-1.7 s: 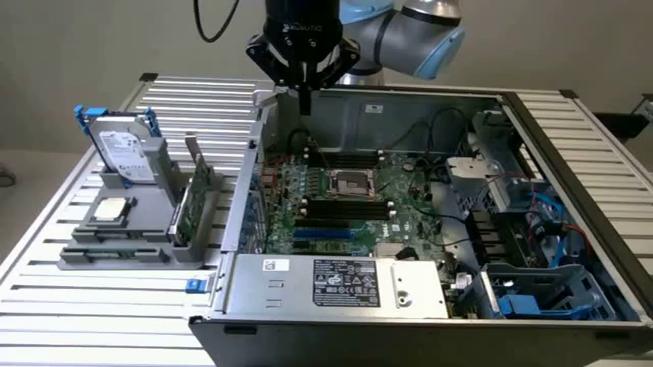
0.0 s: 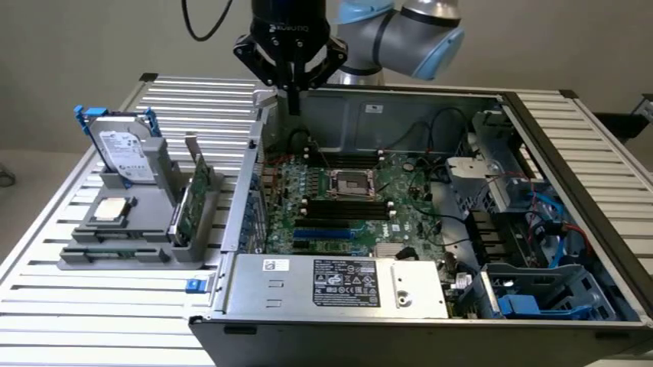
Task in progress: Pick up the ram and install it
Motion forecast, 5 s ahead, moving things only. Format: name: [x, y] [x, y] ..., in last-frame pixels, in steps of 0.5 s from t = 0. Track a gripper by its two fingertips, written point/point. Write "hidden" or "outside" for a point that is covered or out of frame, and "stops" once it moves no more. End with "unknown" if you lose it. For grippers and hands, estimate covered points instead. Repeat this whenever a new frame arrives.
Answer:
gripper: [295, 109]/[295, 109] [278, 110]/[277, 110] [260, 112]/[260, 112] [243, 114]/[242, 114] [225, 117]/[224, 117] [207, 121]/[207, 121] [189, 124]/[189, 124] [171, 127]/[171, 127] [153, 131]/[152, 131] [136, 137]/[136, 137] [119, 144]/[119, 144]

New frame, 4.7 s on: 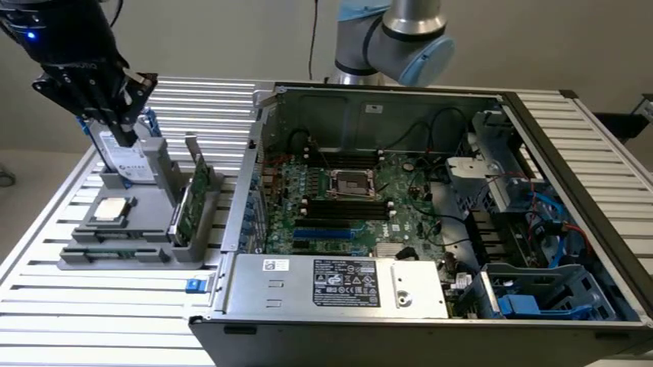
gripper: [130, 140]/[129, 140] [113, 146]/[112, 146] [96, 153]/[95, 153] [79, 160]/[79, 160] [78, 160]/[77, 160] stops

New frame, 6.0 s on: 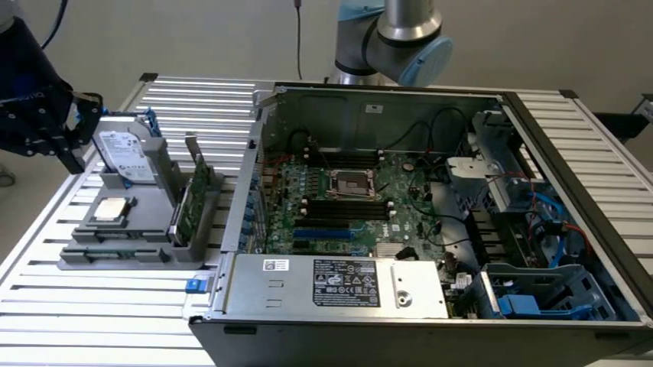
gripper: [78, 167]/[77, 167] [78, 168]/[77, 168] [78, 170]/[77, 170] [78, 171]/[78, 172] [79, 173]/[78, 173] [79, 175]/[79, 175] [80, 177]/[79, 178] [81, 180]/[80, 180] [82, 183]/[82, 183] [84, 185]/[83, 186] [85, 188]/[85, 189]

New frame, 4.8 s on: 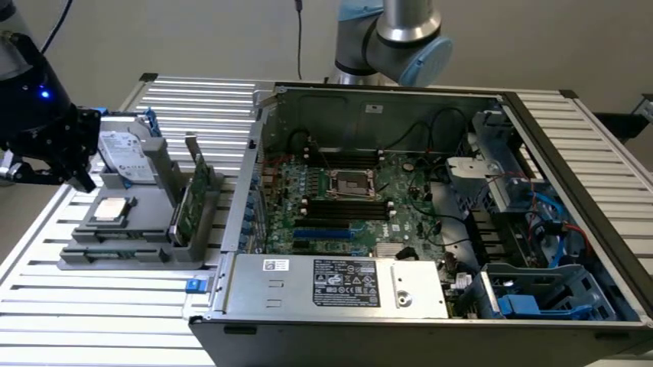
gripper: [85, 187]/[84, 187] [86, 190]/[86, 190] [88, 192]/[88, 193] [90, 194]/[90, 195] [91, 193]/[88, 198] [95, 191]/[86, 206] [97, 196]/[89, 212] [99, 203]/[91, 218] [101, 210]/[92, 226] [102, 217]/[94, 233] [104, 224]/[96, 240]

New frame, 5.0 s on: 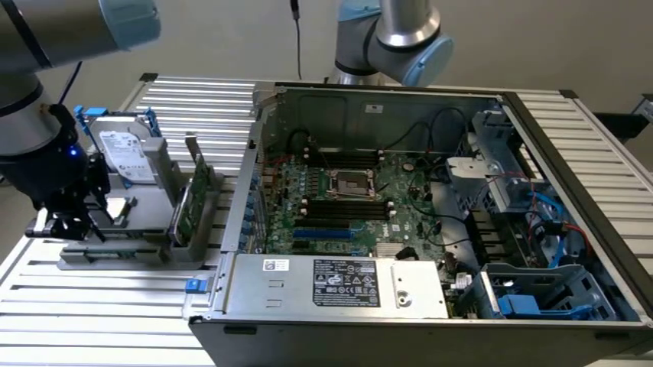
gripper: [104, 224]/[96, 240] [105, 231]/[97, 248] [107, 237]/[99, 254] [110, 241]/[102, 257] [113, 244]/[105, 260] [115, 246]/[108, 262] [115, 246]/[108, 262] [115, 249]/[110, 260] [115, 251]/[112, 258] stops

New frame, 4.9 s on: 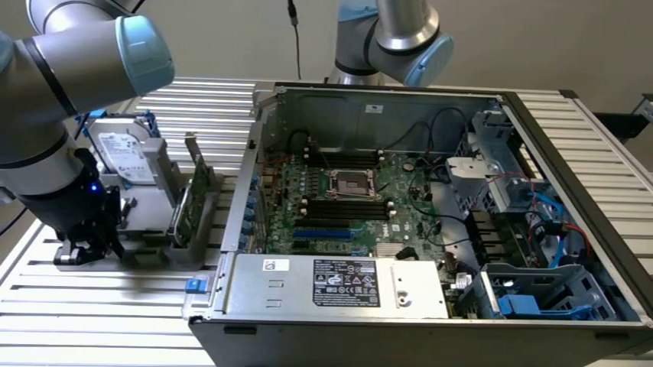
green RAM stick: [112, 256] [111, 254] [110, 252] [107, 247] [102, 239] [97, 230] [95, 220] [93, 208] [94, 195] [97, 181] [100, 167]
gripper: [114, 254]/[113, 256] [114, 253]/[113, 255] [111, 250]/[110, 252] [108, 245]/[107, 247] [103, 238]/[102, 240] [96, 228]/[95, 230] [95, 218]/[94, 220] [95, 205]/[94, 208] [97, 192]/[96, 194] [101, 178]/[100, 180] [105, 164]/[104, 166]

